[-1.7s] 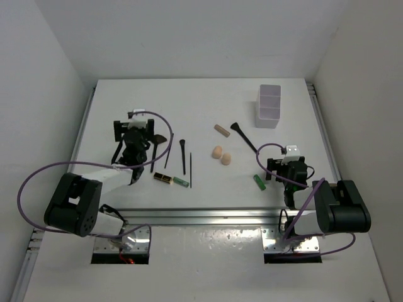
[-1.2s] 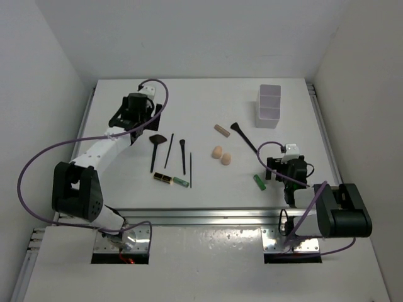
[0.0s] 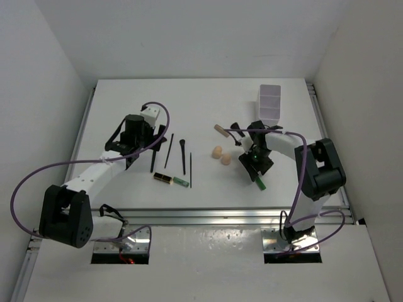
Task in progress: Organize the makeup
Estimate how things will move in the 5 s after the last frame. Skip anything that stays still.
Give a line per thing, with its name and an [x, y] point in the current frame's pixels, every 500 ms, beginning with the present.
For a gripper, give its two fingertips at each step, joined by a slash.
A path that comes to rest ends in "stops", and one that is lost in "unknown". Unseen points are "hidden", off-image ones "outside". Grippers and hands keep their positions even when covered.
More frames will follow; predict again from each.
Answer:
dark green tube: [259, 182] [258, 178] hidden hidden hidden hidden [273, 117] stops
robot's left gripper: [138, 132]/[158, 139] [136, 131]/[157, 137] [136, 132]/[157, 138] [137, 135]/[157, 142] [137, 135]/[157, 141] [136, 133]/[156, 139] [163, 153]/[165, 174] [169, 168]/[164, 183] [171, 175]/[166, 187] [169, 180]/[168, 185] [171, 168]/[170, 173]
robot's right gripper: [253, 180]/[261, 175] [256, 179]/[258, 177] [266, 97]/[269, 96] [272, 102]/[275, 102] [270, 112]/[276, 112] [247, 102]/[263, 96] [219, 163]/[230, 155] [233, 177]/[246, 166] [235, 179]/[248, 168] [237, 180]/[250, 169] [239, 177]/[253, 166]

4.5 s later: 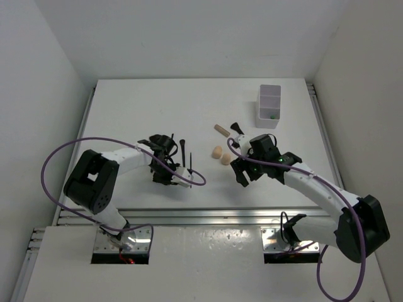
black and gold lipstick: hidden hidden [192, 116] [238, 95] [257, 102] [266, 108] [264, 113] [267, 117] stops
robot's left gripper: [169, 180]/[168, 185] [170, 172]/[169, 176] [198, 113]/[199, 118] [243, 89]/[245, 93] [265, 96]/[268, 100] [265, 103]/[269, 106] [264, 104]/[271, 109] [262, 89]/[276, 104] [139, 62]/[166, 67] [97, 133]/[123, 130] [100, 137]/[126, 134]
robot's right gripper: [237, 180]/[250, 169] [239, 178]/[252, 167] [255, 160]/[273, 154] [272, 154]/[290, 157] [276, 164]/[294, 168] [282, 169]/[302, 171] [287, 169]/[309, 168] [286, 161]/[307, 160] [223, 154]/[236, 142] [176, 184]/[179, 173] [177, 182]/[180, 174]

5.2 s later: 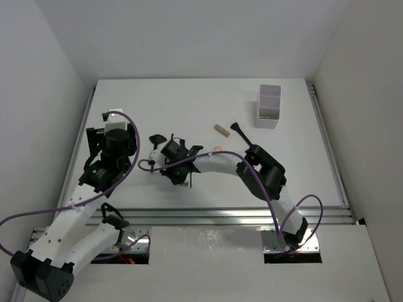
mint green tube: [181, 182] [178, 163] hidden hidden hidden hidden hidden hidden [267, 116] stops
black fan brush: [156, 151] [156, 151] [156, 151] [156, 151] [156, 151] [156, 151] [156, 151] [156, 151] [155, 151] [154, 130] [199, 76]
robot's left gripper: [97, 139]/[123, 136] [100, 140]/[126, 138] [110, 138]/[134, 138] [108, 132]/[131, 133] [108, 134]/[132, 134] [108, 134]/[132, 135] [132, 142]/[146, 145] [148, 146]/[161, 149] [156, 151]/[157, 152] [150, 137]/[152, 137] [202, 52]/[203, 52]
robot's right gripper: [176, 181]/[176, 179] [171, 166]/[172, 165] [252, 86]/[254, 85] [268, 106]/[271, 106] [266, 104]/[269, 104] [263, 114]/[270, 113] [261, 106]/[276, 105] [260, 121]/[276, 117] [265, 127]/[282, 122] [270, 133]/[288, 129] [281, 131]/[298, 131]

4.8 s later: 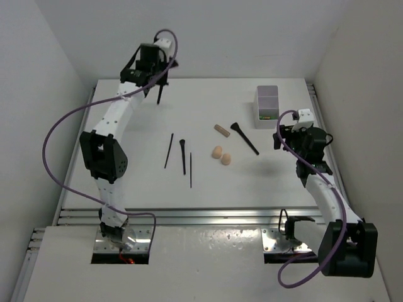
black fan brush: [164, 79] [254, 70] [260, 85] [263, 94] [263, 103] stops
thin black brush: [169, 151] hidden hidden [169, 151] [169, 151] hidden [169, 151] [169, 151] [169, 151] [164, 148] [161, 134]
robot's left gripper: [165, 78]/[166, 79] [253, 67]/[254, 68] [266, 89]/[267, 90] [265, 92]/[266, 93] [261, 97]/[267, 101] [251, 91]/[267, 103] [199, 69]/[209, 74] [159, 135]/[170, 138] [166, 147]/[176, 151] [167, 146]/[168, 146] [163, 130]/[163, 130]
robot's right gripper: [274, 134]/[292, 132] [279, 133]/[295, 133] [280, 142]/[296, 141] [286, 151]/[304, 149] [287, 149]/[306, 147] [285, 143]/[304, 139] [247, 148]/[262, 141] [237, 152]/[252, 144] [241, 157]/[256, 149] [243, 159]/[259, 151] [241, 156]/[256, 147]

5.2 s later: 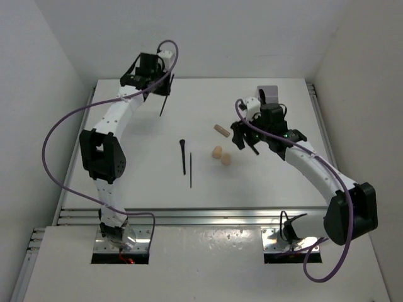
thin black brush: [167, 95] [198, 85] [205, 90] [223, 85] [263, 76] [282, 79] [275, 90] [270, 99] [264, 102] stops
robot's left gripper: [170, 91]/[171, 91] [204, 81]/[205, 82] [206, 88]/[207, 88] [198, 86]/[213, 91] [175, 89]/[192, 94] [173, 98]/[189, 102] [171, 98]/[189, 102] [172, 99]/[189, 103] [170, 101]/[187, 106] [165, 109]/[182, 113] [164, 110]/[181, 113]
robot's right gripper: [232, 140]/[248, 130] [197, 98]/[209, 92] [198, 96]/[204, 94] [211, 92]/[212, 92] [274, 66]/[275, 66] [275, 87]/[276, 87] [272, 93]/[272, 93] [266, 102]/[274, 101] [275, 92]/[288, 90] [239, 132]/[249, 126] [241, 139]/[251, 133]

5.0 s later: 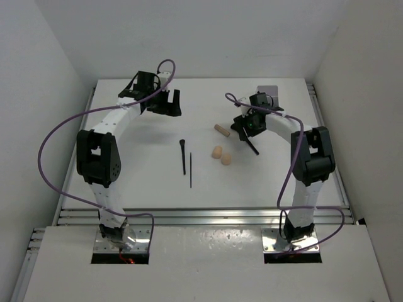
large black powder brush: [244, 138] [244, 139] [244, 132] [256, 98] [276, 83] [274, 89] [270, 98] stops
robot's left gripper: [164, 110]/[181, 114] [164, 111]/[181, 114] [164, 111]/[181, 115] [164, 111]/[180, 114] [163, 111]/[180, 114] [163, 110]/[180, 113] [163, 110]/[180, 113] [162, 113]/[179, 116] [151, 127]/[168, 128] stops
robot's right gripper: [241, 139]/[251, 134] [244, 141]/[247, 139] [245, 136]/[246, 135] [259, 83]/[260, 82] [276, 84]/[277, 83] [272, 95]/[274, 95] [271, 100]/[280, 99] [236, 110]/[248, 103] [207, 130]/[217, 124] [219, 134]/[229, 125] [222, 131]/[223, 130]

